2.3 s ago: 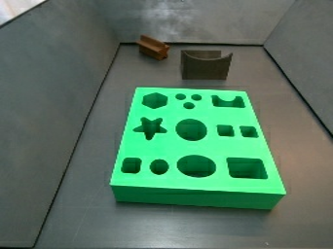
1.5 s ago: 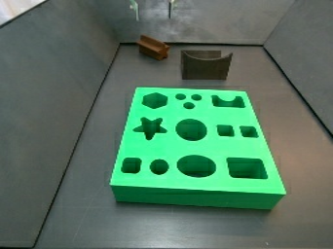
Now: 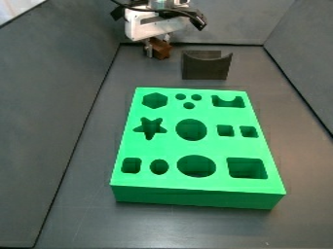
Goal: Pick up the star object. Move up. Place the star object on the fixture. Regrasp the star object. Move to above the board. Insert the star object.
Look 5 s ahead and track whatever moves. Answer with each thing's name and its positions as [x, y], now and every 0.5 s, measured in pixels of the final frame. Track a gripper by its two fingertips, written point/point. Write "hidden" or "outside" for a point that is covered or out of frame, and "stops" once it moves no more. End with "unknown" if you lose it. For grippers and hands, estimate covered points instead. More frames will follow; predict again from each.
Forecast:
brown star prism: [157, 47] [157, 45] [158, 43] [159, 36] [159, 20] [159, 3] [170, 5] [184, 12] [198, 19] [211, 0] [210, 7]
gripper: [164, 53]/[152, 57] [163, 53]/[154, 56] [164, 51]/[156, 55] [165, 41]/[156, 44] [166, 27]/[156, 29] [166, 8]/[156, 11] outside [189, 21]/[175, 22] [207, 29]/[191, 30] [219, 9]/[203, 10] [220, 7]/[204, 8]

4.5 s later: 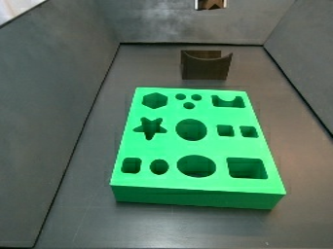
brown star prism: [211, 0] [210, 7] [210, 14] [209, 29] [207, 47] [207, 51] stops
gripper: [219, 9]/[203, 10] [220, 7]/[204, 8] [220, 11]/[203, 11] [216, 40]/[201, 40] [215, 60]/[201, 59] [224, 61]/[193, 60] [229, 39]/[196, 39] [234, 18]/[199, 17] [240, 1]/outside [238, 3]/outside [236, 2]/outside

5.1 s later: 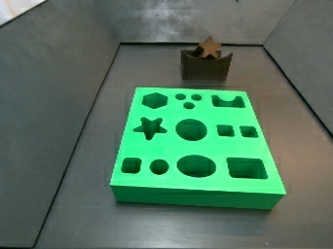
brown star prism: [207, 50] [207, 50] [207, 50] [207, 50] [207, 50] [207, 50] hidden hidden hidden [206, 16] [205, 3]
gripper: [236, 1]/outside outside outside outside [224, 18]/[191, 17] [220, 42]/[189, 43] [220, 55]/[190, 56] [214, 55]/[196, 56] [212, 44]/[197, 44] [212, 20]/[196, 21] outside

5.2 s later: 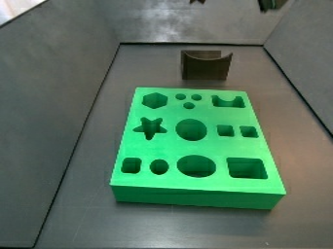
brown star prism: [204, 0] hidden hidden hidden hidden hidden [165, 6] [162, 33] [158, 55] [153, 78] [150, 98]
gripper: outside outside outside outside outside outside outside [173, 36]/[146, 31] [161, 65]/[139, 57] [158, 80]/[138, 72] [155, 94]/[136, 84]

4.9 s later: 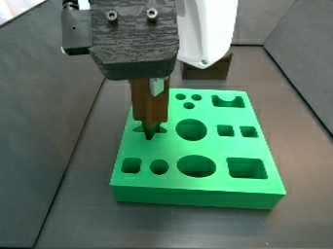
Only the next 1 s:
brown star prism: [150, 96] [151, 107] [152, 118]
gripper: [156, 92]/[137, 83] [155, 105]/[137, 95] [160, 113]/[142, 102]

